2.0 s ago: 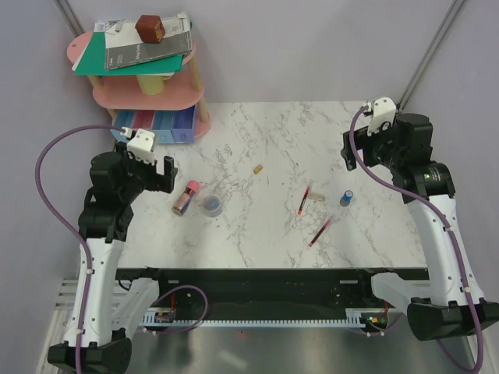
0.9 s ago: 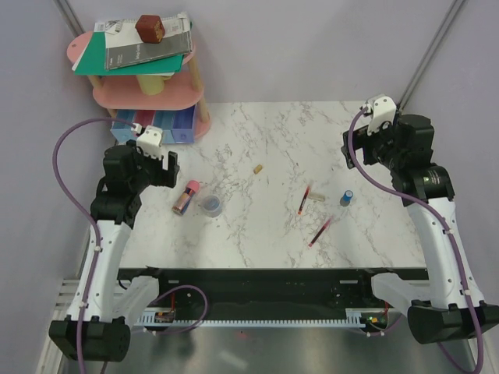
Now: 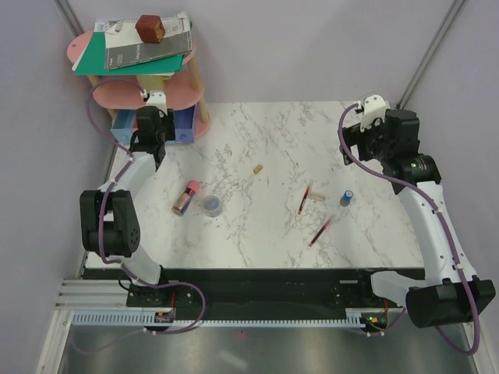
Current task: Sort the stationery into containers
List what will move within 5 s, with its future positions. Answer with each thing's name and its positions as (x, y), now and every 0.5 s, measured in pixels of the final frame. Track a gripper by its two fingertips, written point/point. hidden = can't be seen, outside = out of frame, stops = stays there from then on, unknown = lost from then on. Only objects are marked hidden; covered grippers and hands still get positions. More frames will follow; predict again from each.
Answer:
robot's left gripper: (151, 127)/(168, 127) (150, 135)/(166, 137) (145, 135)/(160, 137) (152, 135)/(165, 137) (143, 130)/(159, 132) (142, 126)/(157, 127) (150, 135)/(165, 137) (156, 131)/(165, 132) (161, 130)/(161, 130) stops

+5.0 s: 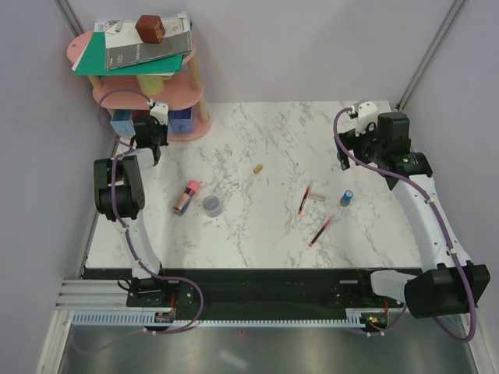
robot's left gripper: (162, 131)/(163, 131) (163, 134)/(163, 134) (156, 133)/(171, 142) (171, 135)/(183, 153) (176, 117)/(186, 137) (184, 122)/(192, 143) (188, 127)/(195, 147) (192, 121)/(200, 141) (189, 114)/(197, 134) (190, 118)/(196, 138) (192, 122)/(196, 139)
robot's right gripper: (338, 155)/(365, 144) (339, 155)/(365, 144) (338, 156)/(365, 145) (338, 157)/(365, 145) (339, 157)/(365, 145) (341, 155)/(367, 141) (344, 159)/(370, 144) (349, 161)/(376, 145) stops

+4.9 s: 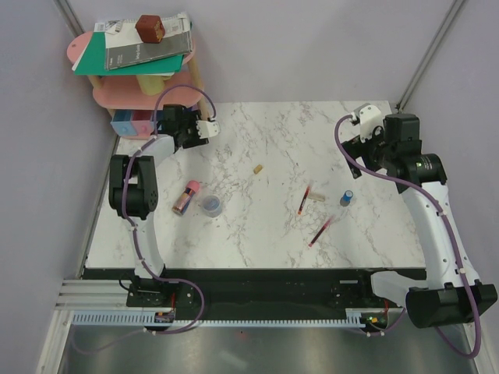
four-compartment blue and pink organizer: (154, 115) (157, 117) (156, 135) (155, 147) (169, 152) (187, 159) (205, 154) (214, 150) (220, 147) (226, 148) (234, 152)
small tan eraser: (257, 169) (257, 169) (257, 169) (257, 169) (257, 169) (257, 169) (259, 168) (262, 166) (265, 165) (268, 169) (271, 179)
robot's left gripper: (191, 121)/(196, 138) (193, 128)/(196, 143) (194, 141)/(196, 155) (196, 156)/(198, 168) (210, 162)/(211, 171) (229, 170)/(229, 177) (248, 170)/(247, 176) (256, 161)/(256, 166) (261, 157)/(261, 162) (271, 159)/(271, 163) (275, 171)/(275, 174)
robot's right gripper: (350, 163)/(377, 147) (351, 159)/(378, 143) (352, 158)/(379, 142) (352, 155)/(380, 139) (353, 153)/(381, 137) stops

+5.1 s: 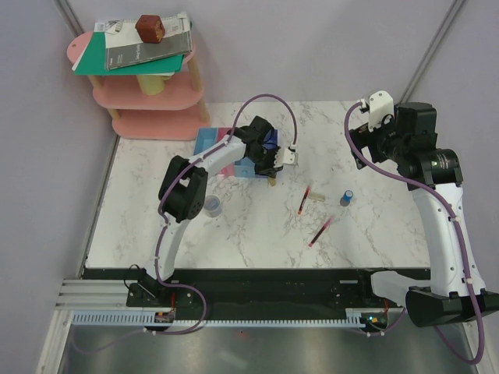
four-compartment blue and pink organizer: (235, 153) (247, 156) (255, 158) (259, 159) stops
pink-capped tube: hidden hidden (189, 196) (189, 196) hidden hidden (189, 196) (189, 196) (188, 196) (186, 191) (210, 177)
robot's left gripper: (276, 174)/(275, 178) (289, 174)/(289, 177) (297, 179)/(296, 182) (299, 171)/(299, 183) (291, 153)/(292, 173) (201, 164)/(215, 182) (179, 187)/(195, 203) (174, 193)/(190, 207) (178, 197)/(186, 206) (176, 201)/(185, 210) (198, 168)/(206, 181)
robot's right gripper: (353, 151)/(382, 135) (353, 152)/(382, 136) (355, 152)/(385, 135) (352, 153)/(381, 137) (347, 155)/(375, 140) (343, 155)/(371, 140) (344, 158)/(373, 143) (344, 159)/(372, 144) (343, 159)/(371, 145) (335, 158)/(360, 143) (310, 159)/(325, 146)

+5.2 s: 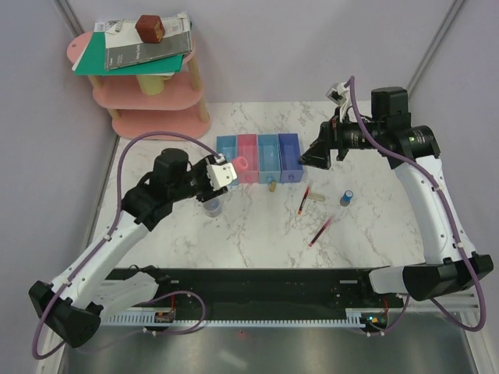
pink-capped tube: (225, 171) (261, 165) (268, 165) (272, 161) (286, 143) (295, 138) (296, 134) (291, 139) (288, 144) (291, 145) (291, 150)
robot's left gripper: (218, 169)/(225, 184) (257, 158)/(260, 176) (268, 161)/(271, 178) (260, 159)/(264, 187) (225, 187)/(230, 216) (207, 179)/(218, 206) (201, 179)/(213, 206) (201, 179)/(213, 206) stops
robot's right gripper: (299, 160)/(310, 146) (280, 171)/(287, 158) (275, 173)/(280, 163) (278, 169)/(284, 161) (282, 141)/(290, 133) (297, 145)/(303, 135) (297, 140)/(303, 130) (291, 153)/(296, 144) (288, 153)/(299, 135) (290, 140)/(303, 120) (293, 129)/(306, 109)

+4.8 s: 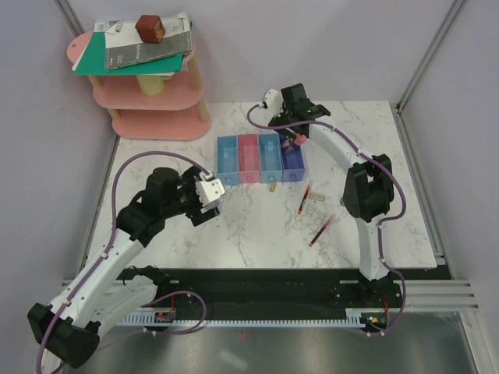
pink-capped tube: (293, 145) (289, 157) stops
small clear round jar: (211, 206) (211, 206) (211, 206) (211, 206) (211, 206) (211, 206) (212, 202) (218, 171) (224, 151) hidden hidden
robot's left gripper: (202, 181)/(215, 207) (202, 184)/(214, 210) (197, 195)/(208, 218) (207, 174)/(214, 194) (209, 187)/(214, 206) (211, 195)/(215, 215) (209, 195)/(213, 209) (212, 162)/(216, 179) (226, 142)/(227, 157) (228, 138)/(228, 153) (227, 136)/(227, 151)
robot's right gripper: (292, 131)/(305, 111) (292, 126)/(306, 106) (308, 121)/(329, 98) (324, 157)/(343, 133) (328, 158)/(347, 134) (329, 157)/(349, 134) (334, 174)/(353, 151) (344, 196)/(362, 178) (339, 203)/(354, 187) (340, 202)/(353, 190) (345, 199)/(350, 194)

